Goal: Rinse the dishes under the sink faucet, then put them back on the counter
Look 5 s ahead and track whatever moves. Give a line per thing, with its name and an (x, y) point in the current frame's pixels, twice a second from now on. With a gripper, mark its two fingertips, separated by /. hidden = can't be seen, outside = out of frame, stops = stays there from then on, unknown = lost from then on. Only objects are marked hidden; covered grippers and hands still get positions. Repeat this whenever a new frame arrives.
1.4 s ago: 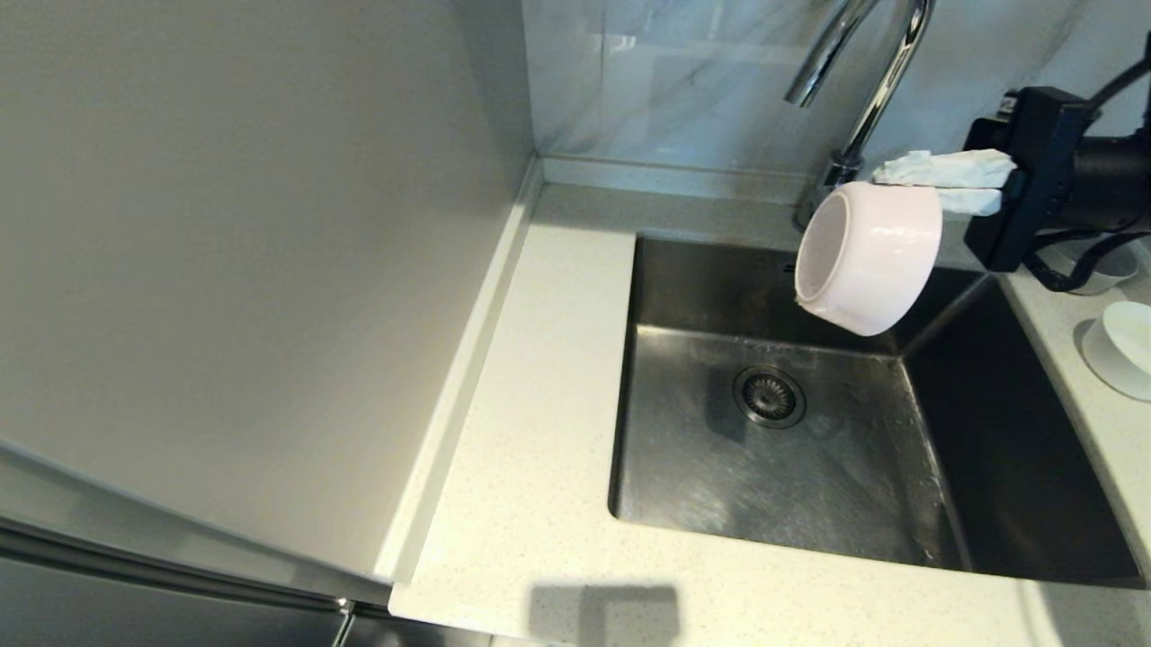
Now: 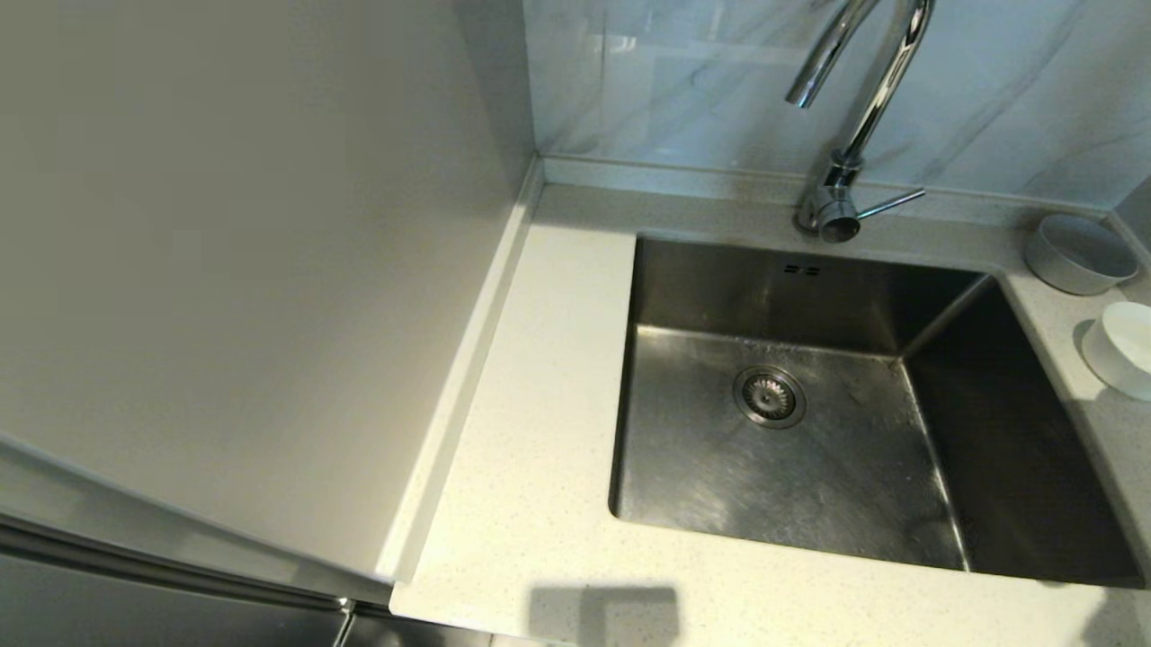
robot's right gripper: outside outside outside outside outside (1144, 386)/outside outside outside outside outside outside

